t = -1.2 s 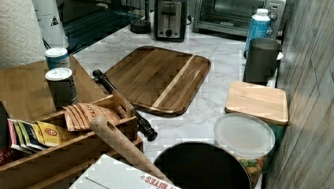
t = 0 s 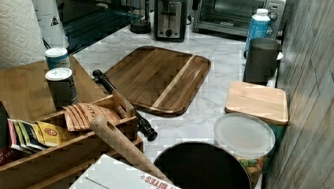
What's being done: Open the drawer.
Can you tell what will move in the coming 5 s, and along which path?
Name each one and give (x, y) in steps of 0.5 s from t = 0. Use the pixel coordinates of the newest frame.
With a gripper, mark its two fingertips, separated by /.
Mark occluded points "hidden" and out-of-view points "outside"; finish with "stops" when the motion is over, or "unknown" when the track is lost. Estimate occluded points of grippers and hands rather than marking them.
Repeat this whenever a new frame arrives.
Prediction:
wooden drawer with black handle: (78, 124) (78, 124) (78, 124) (78, 124) (78, 124) (78, 124) (78, 124) (81, 123) (85, 121) (93, 118) (116, 110)
black two-finger gripper: (158, 10)/(195, 9) (146, 33)/(182, 32) (133, 54)/(170, 52) (121, 70)/(159, 68) (109, 86)/(148, 84) (109, 95)/(148, 94) (109, 104)/(149, 105) (113, 106)/(152, 109) (118, 104)/(157, 108) (127, 102)/(164, 106) (149, 96)/(183, 101)

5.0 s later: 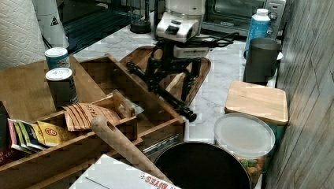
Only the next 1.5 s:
wooden drawer with black handle: (116, 110) (137, 103) (144, 101) (147, 100)
black two-finger gripper: (149, 96)/(183, 101) (167, 89)/(199, 96) (175, 87)/(205, 95) (179, 86)/(209, 94)

